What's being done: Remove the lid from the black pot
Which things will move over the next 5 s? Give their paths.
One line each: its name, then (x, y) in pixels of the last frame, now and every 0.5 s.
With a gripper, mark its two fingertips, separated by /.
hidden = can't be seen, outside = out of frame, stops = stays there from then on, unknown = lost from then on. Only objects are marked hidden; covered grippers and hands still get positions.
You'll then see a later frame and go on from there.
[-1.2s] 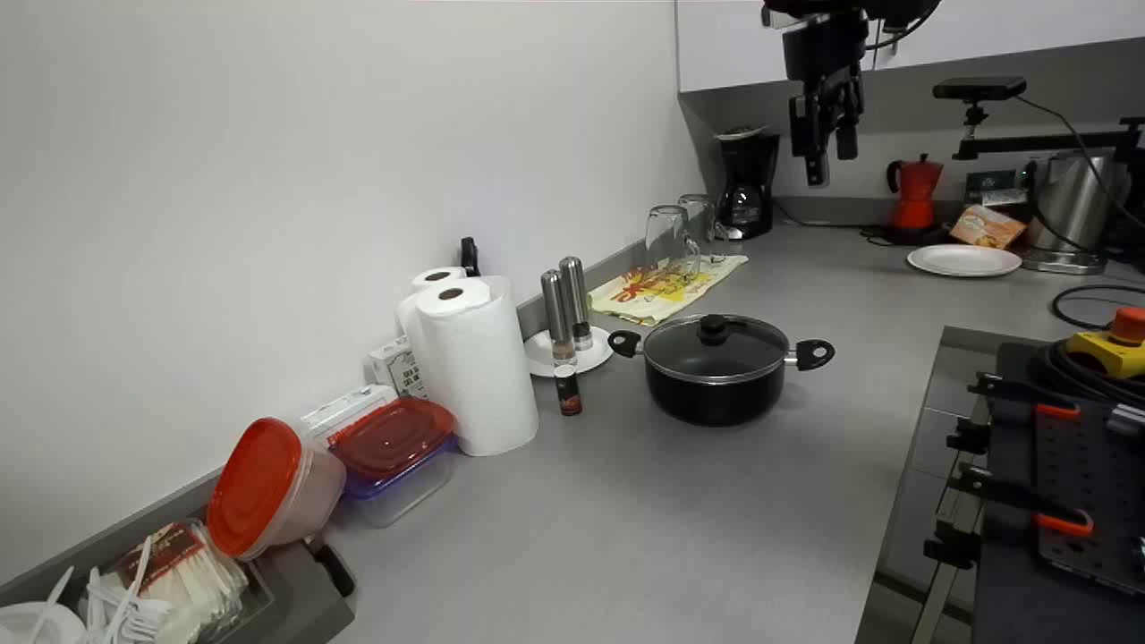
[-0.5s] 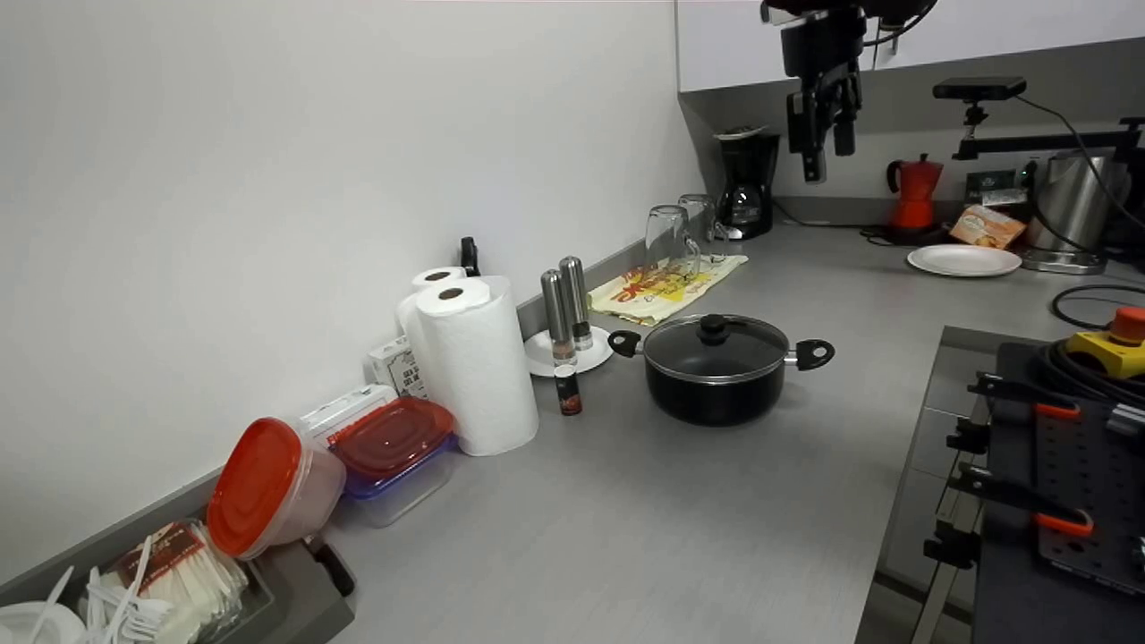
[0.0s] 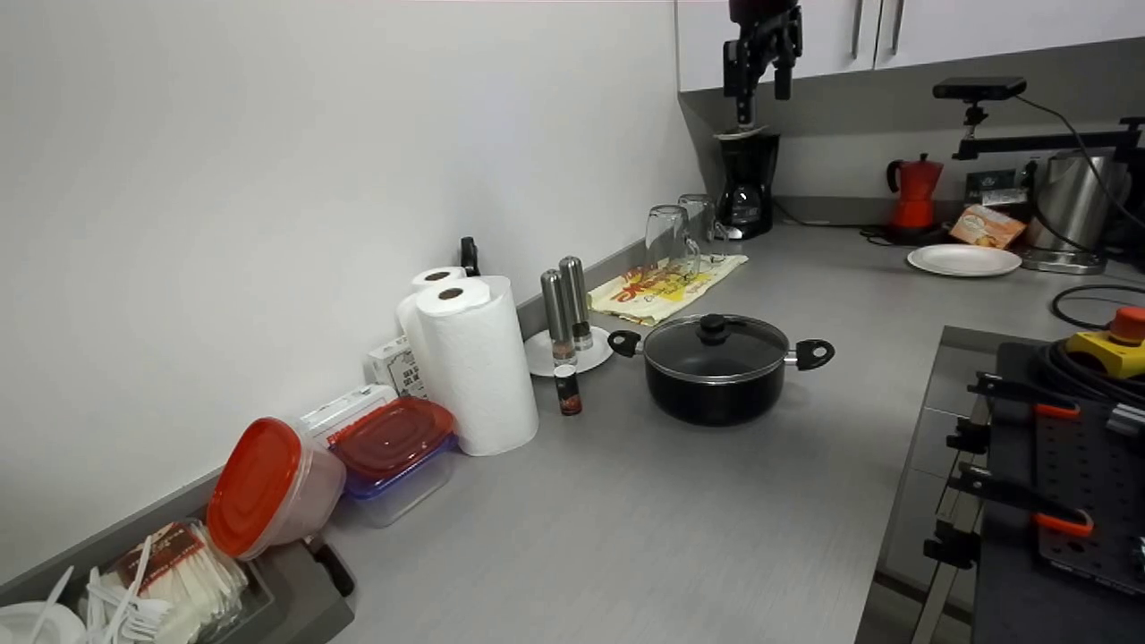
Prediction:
gripper: (783, 99)/(749, 126) (735, 166)/(705, 189) (748, 229)/(718, 250) (732, 269)/(704, 291) (730, 291)/(704, 316) (737, 294)/(711, 319) (731, 299)/(705, 324) (730, 301)/(704, 326) (734, 311)/(711, 333) (730, 318)/(717, 331) (726, 307)/(712, 320)

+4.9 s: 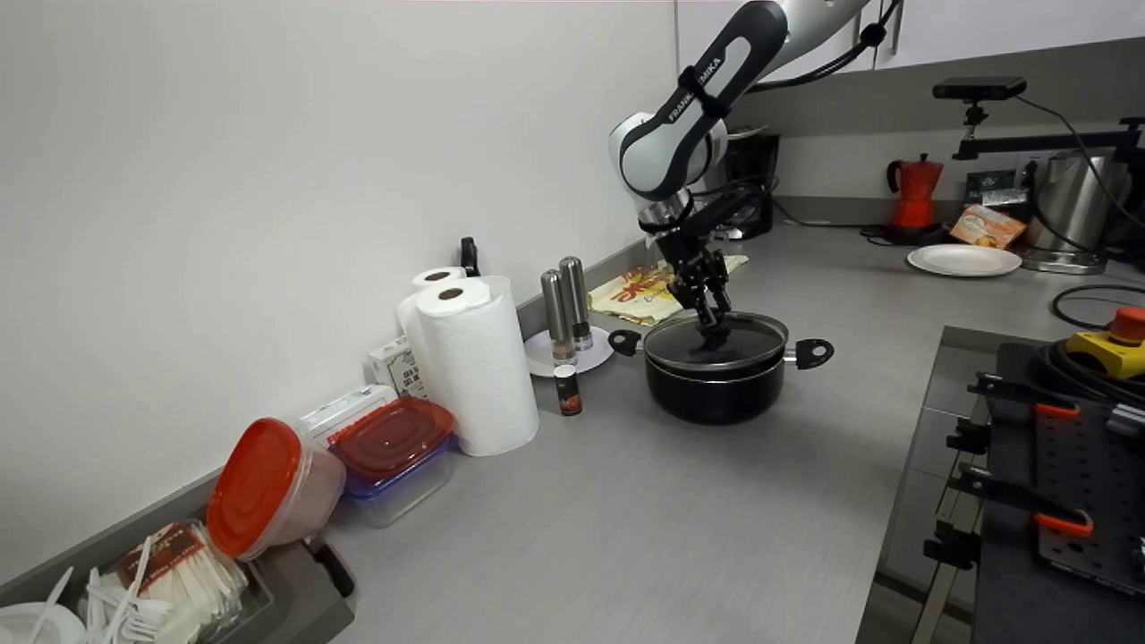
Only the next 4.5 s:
glass pot lid with black knob: (716, 338) (689, 281) (653, 275) (613, 335) (580, 410) (580, 441) (580, 472) (583, 481) (586, 490) (589, 495)
gripper: (728, 312)/(714, 325) (702, 246)/(688, 258) (662, 235)/(652, 250) (616, 293)/(611, 316) (586, 369)/(581, 396) (610, 419)/(601, 445) (591, 436)/(575, 460) (592, 449)/(575, 471) (601, 461)/(585, 485) (603, 456)/(582, 487)

